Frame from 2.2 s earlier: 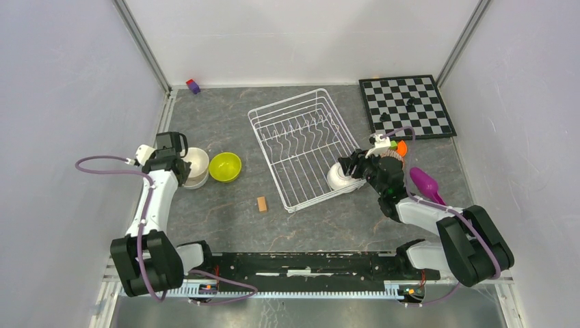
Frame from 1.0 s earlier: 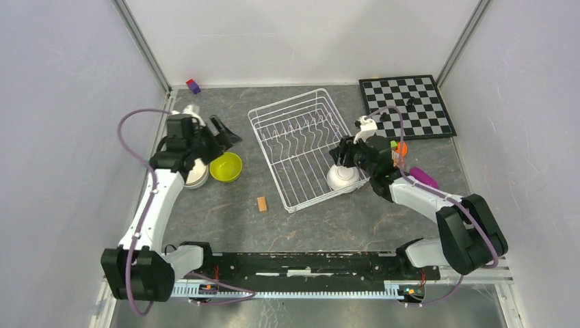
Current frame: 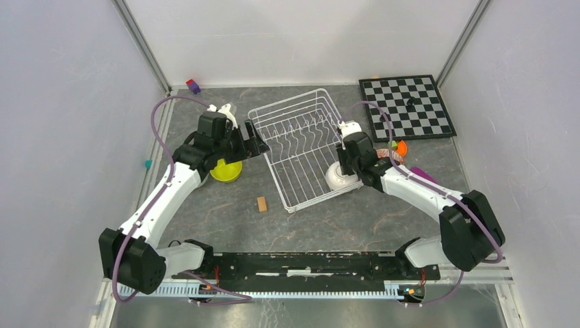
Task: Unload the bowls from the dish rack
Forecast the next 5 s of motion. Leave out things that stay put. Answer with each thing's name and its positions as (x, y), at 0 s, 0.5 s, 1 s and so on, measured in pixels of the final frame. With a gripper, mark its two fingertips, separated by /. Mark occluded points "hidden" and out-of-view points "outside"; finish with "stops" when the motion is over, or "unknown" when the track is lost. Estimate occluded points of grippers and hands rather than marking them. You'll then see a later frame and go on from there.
white bowl: (341, 176) (330, 171) (332, 169) (332, 167) (331, 167) (329, 167) (328, 167) (326, 165) (322, 161) (320, 160) (320, 155)
robot's left gripper: (247, 154)/(268, 148) (250, 157)/(271, 153) (263, 164)/(283, 163) (302, 154)/(327, 156) (313, 162)/(332, 161) (313, 163)/(323, 162) (312, 164)/(319, 163) (308, 166)/(314, 166) (305, 164)/(311, 164) (298, 166)/(306, 166) (287, 152)/(300, 152)
robot's right gripper: (342, 164)/(350, 162) (311, 157)/(319, 153) (319, 151)/(331, 146) (352, 143)/(371, 140) (355, 149)/(377, 145) (341, 157)/(362, 152) (331, 157)/(352, 153) (327, 159)/(346, 157) (323, 158)/(337, 156) (318, 161)/(322, 160) (316, 160)/(317, 160)

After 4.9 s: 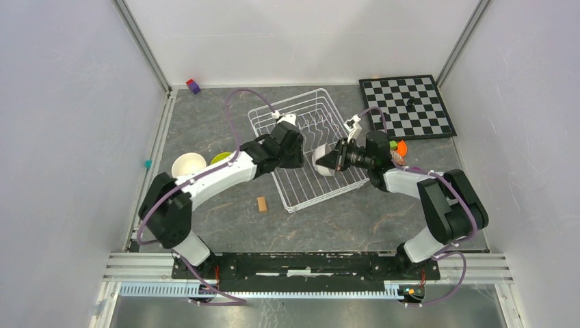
white bowl: (324, 160) (312, 142) (302, 149) (300, 169) (266, 173) (252, 188) (238, 192) (241, 194) (249, 193) stops
robot's left gripper: (294, 160)/(303, 160) (263, 144)/(284, 143) (234, 156)/(257, 153) (236, 167)/(260, 163) (210, 163)/(235, 152) (172, 158)/(198, 143) (164, 150)/(193, 137) (171, 147)/(200, 136) (181, 147)/(210, 138) (205, 153)/(233, 149) (231, 167)/(256, 165)
robot's right gripper: (317, 162)/(317, 161) (306, 153)/(307, 153) (300, 159)/(301, 158) (297, 185)/(298, 184) (265, 194)/(265, 193) (253, 210)/(253, 209) (242, 211)/(242, 210) (248, 210)/(248, 209) (262, 210)/(261, 195) (277, 204)/(280, 181) (305, 206)/(312, 180)

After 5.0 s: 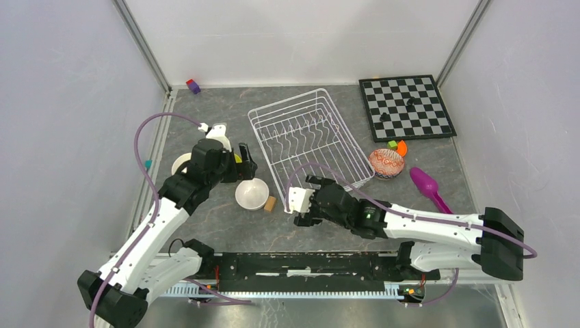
white wire dish rack: (309, 149) (308, 125) (309, 119) stops
robot's left gripper: (230, 167)/(255, 165) (231, 165)/(256, 164) (242, 171)/(265, 167) (243, 164)/(264, 162) (230, 159)/(254, 158) (230, 160)/(254, 159) (230, 160)/(254, 160) (229, 161)/(253, 161) (228, 161)/(252, 161) (228, 161)/(253, 161) (218, 160)/(243, 157)
robot's right gripper: (304, 208)/(311, 181) (307, 172)/(319, 149) (328, 162)/(350, 145) (390, 150)/(419, 152) (383, 166)/(409, 167) (378, 168)/(402, 171) (382, 163)/(408, 165) (384, 159)/(412, 156) stops

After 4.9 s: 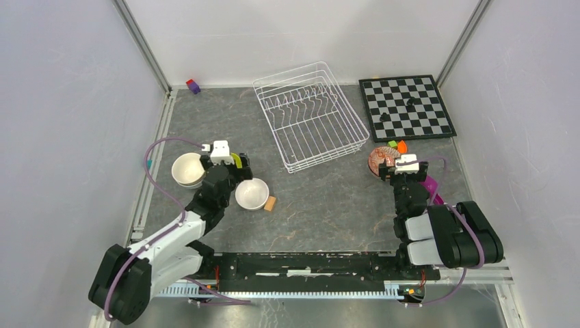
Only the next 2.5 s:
robot's left gripper: (222, 160)/(246, 158) (205, 153)/(230, 149) (199, 146)/(223, 143) (196, 144)/(220, 140) (202, 152)/(225, 149) (203, 152)/(226, 149)

